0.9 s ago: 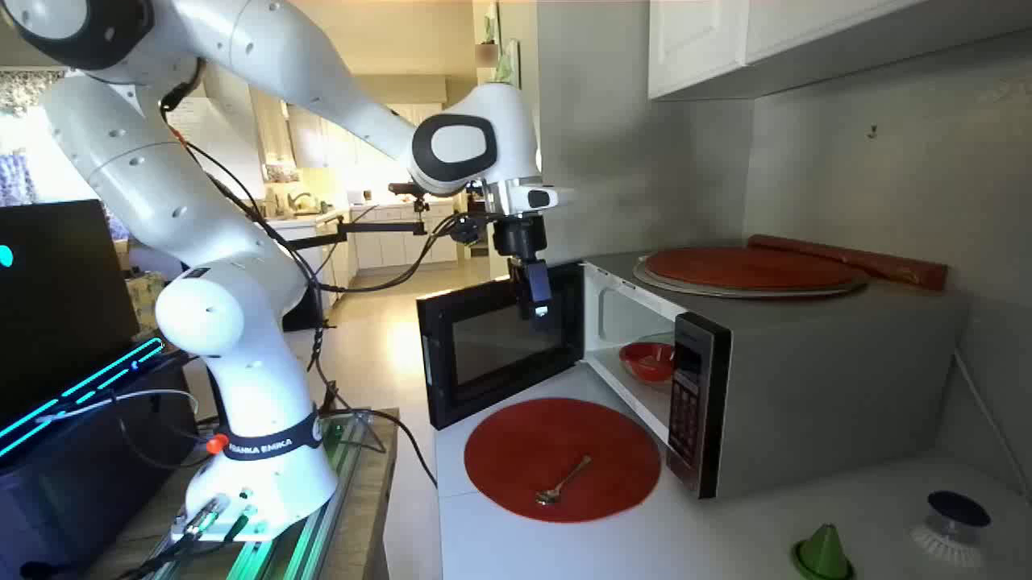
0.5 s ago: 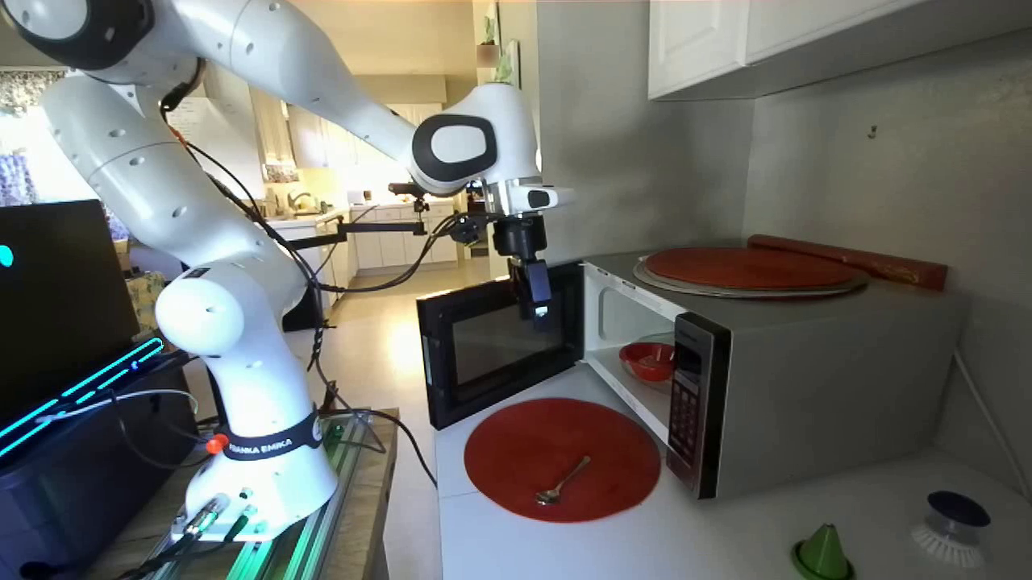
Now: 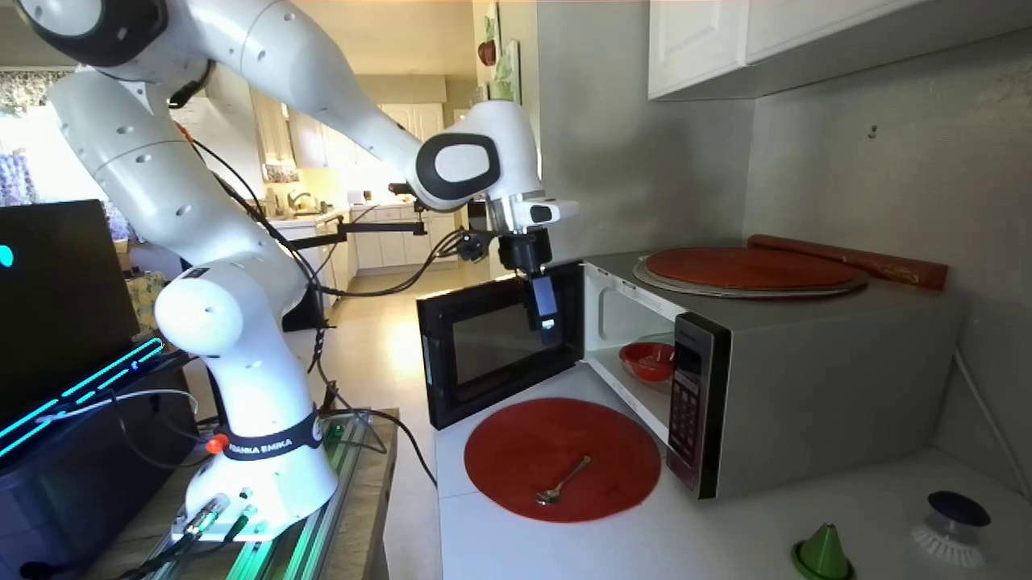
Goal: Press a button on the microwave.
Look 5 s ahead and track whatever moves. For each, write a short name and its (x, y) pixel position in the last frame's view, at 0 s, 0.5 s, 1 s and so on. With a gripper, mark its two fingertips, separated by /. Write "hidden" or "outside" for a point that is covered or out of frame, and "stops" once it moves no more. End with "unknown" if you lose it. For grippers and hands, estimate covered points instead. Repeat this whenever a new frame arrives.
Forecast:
gripper: (551, 341)/(538, 329) (581, 390)/(572, 378) (613, 404)/(611, 402) (617, 404)/(617, 404) (634, 408)/(634, 408) (636, 442)/(636, 442) (652, 455)/(652, 455) (665, 447)/(665, 447) stops

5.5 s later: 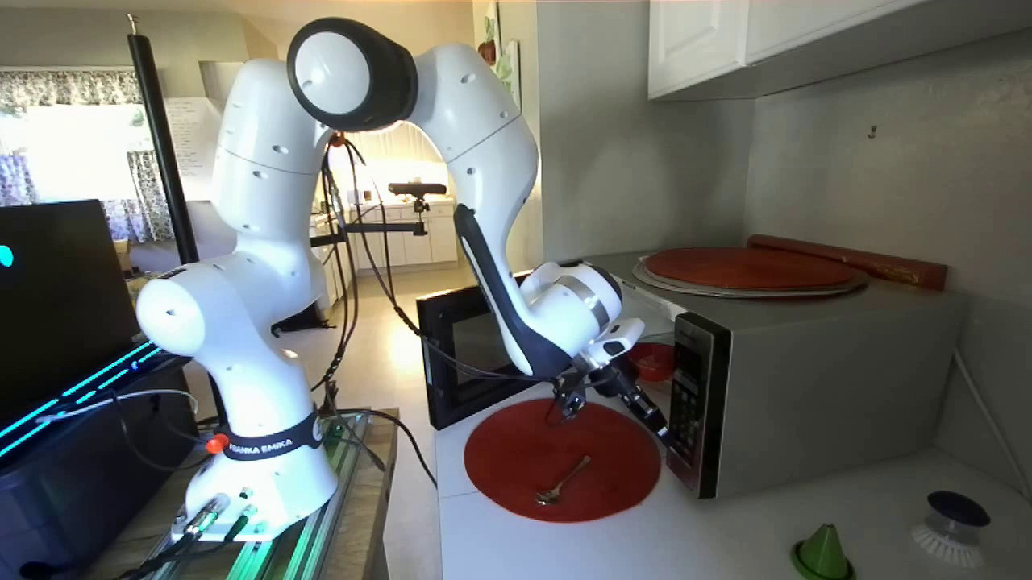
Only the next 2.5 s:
gripper: (670, 442)/(670, 442) (669, 443)/(669, 443) (642, 429)/(640, 428) (618, 441)/(602, 432) (607, 444)/(578, 430) (592, 437)/(566, 420)

